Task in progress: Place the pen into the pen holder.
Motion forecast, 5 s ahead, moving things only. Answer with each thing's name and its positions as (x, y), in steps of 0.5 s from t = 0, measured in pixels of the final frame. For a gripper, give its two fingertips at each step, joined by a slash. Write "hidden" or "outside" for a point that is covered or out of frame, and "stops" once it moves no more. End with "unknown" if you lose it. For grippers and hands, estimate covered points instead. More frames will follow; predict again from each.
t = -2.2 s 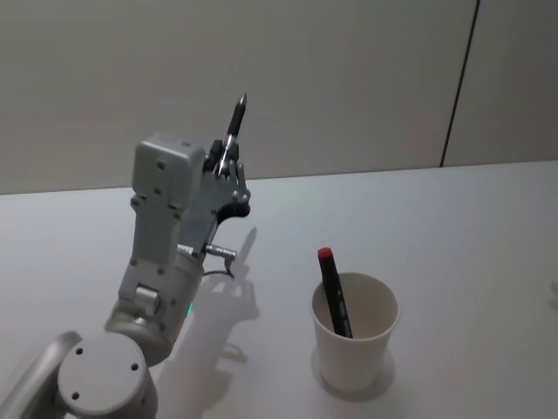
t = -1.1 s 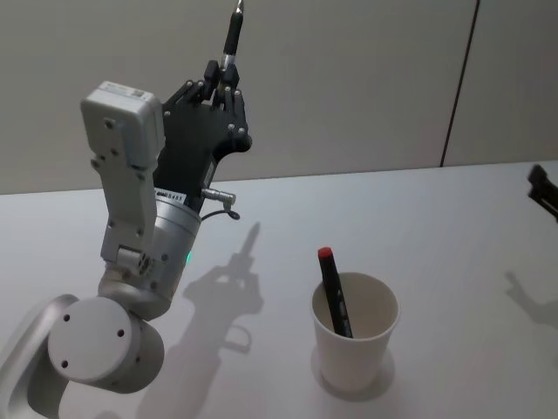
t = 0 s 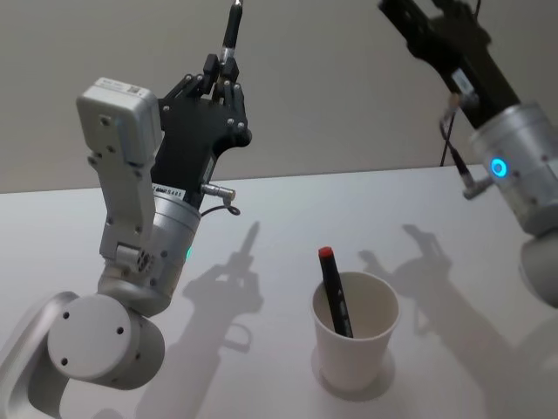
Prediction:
robot's right gripper: outside outside outside outside outside/(303, 12) outside/(275, 22) (215, 3)/(255, 31) (205, 6)/(245, 34) (201, 6)/(240, 34) (206, 11)/(230, 28) (214, 17)/(224, 24)

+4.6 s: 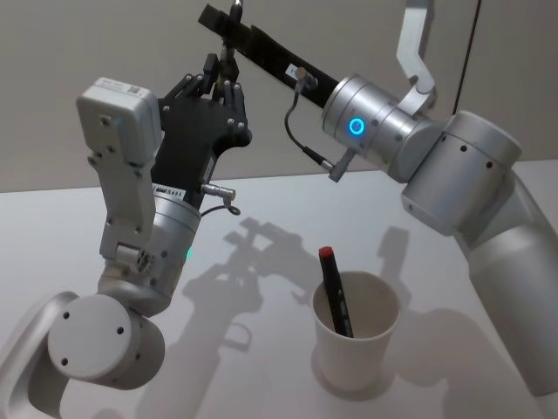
black ballpoint pen: (227, 50) (229, 50) (231, 50) (232, 49) (234, 45) (242, 0) (282, 2) (342, 10) (377, 47) (377, 110) (371, 132)
robot's left gripper: (218, 64)/(229, 66) (218, 64)/(229, 66) (218, 64)/(229, 66) (218, 64)/(229, 66) (208, 59)/(241, 65) (192, 55)/(258, 69) (174, 48)/(250, 64) (83, 5)/(169, 26) outside outside outside
robot's right gripper: (208, 12)/(228, 27) (216, 18)/(224, 24) (218, 20)/(224, 24) (218, 20)/(224, 24) (222, 4)/(228, 9) outside outside outside outside (360, 64)/(370, 62) (352, 86)/(362, 82)

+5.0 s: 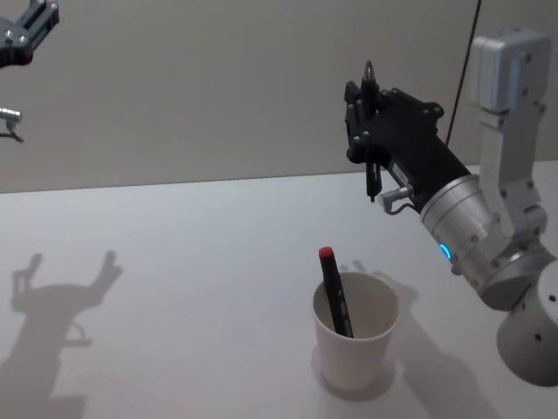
black ballpoint pen: (371, 132) (360, 151) (371, 220) (375, 224) (375, 227) (373, 229) (358, 272) (356, 295) stops
robot's left gripper: outside outside outside/(43, 1) stops
robot's right gripper: (352, 86)/(362, 82) (336, 107)/(346, 102) (344, 175)/(355, 168) (347, 178)/(358, 171) (343, 184)/(354, 176) (346, 188)/(356, 182) (337, 191)/(357, 179) (319, 200)/(371, 169) (347, 159)/(424, 117) (438, 116)/(527, 79) (545, 98)/outside

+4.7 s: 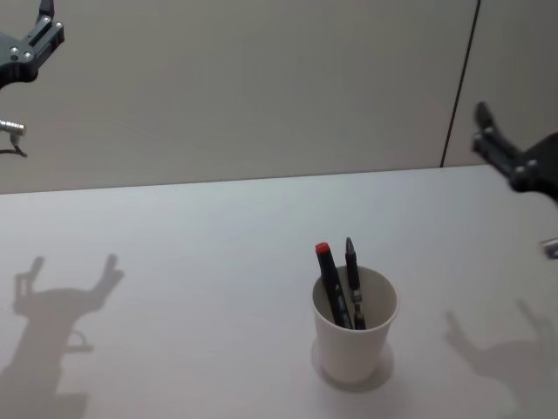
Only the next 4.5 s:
robot's left gripper: outside/(44, 2) outside/(44, 2) outside/(67, 18) (108, 69)/(179, 95) (215, 136)/(273, 164) (231, 147)/(287, 176) stops
robot's right gripper: (479, 107)/outside outside outside outside outside outside outside (510, 168)/outside (436, 192)/(496, 173) (428, 194)/(488, 175)

